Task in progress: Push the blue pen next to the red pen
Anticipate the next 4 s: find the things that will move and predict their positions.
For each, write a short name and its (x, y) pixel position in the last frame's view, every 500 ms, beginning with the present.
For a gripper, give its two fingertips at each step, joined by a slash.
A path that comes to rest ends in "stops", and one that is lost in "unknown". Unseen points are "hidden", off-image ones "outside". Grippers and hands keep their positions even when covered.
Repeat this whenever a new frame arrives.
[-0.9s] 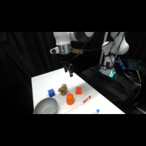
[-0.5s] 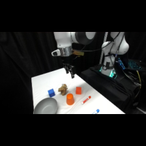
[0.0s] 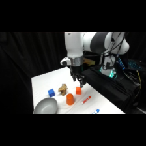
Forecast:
blue pen: (95, 113) (95, 113) (95, 113) (95, 113) (95, 113) hidden hidden (84, 105) (82, 101)
red pen: (86, 100) (86, 100) (86, 100) (86, 100) (86, 100) (86, 100) (86, 100) hidden (81, 95)
black robot gripper: (74, 81)/(81, 88) (81, 91)/(90, 99) (86, 99)/(95, 108) (89, 107)/(99, 117) (94, 113)/(105, 124) outside outside (84, 106)/(91, 115) (82, 98)/(88, 106)

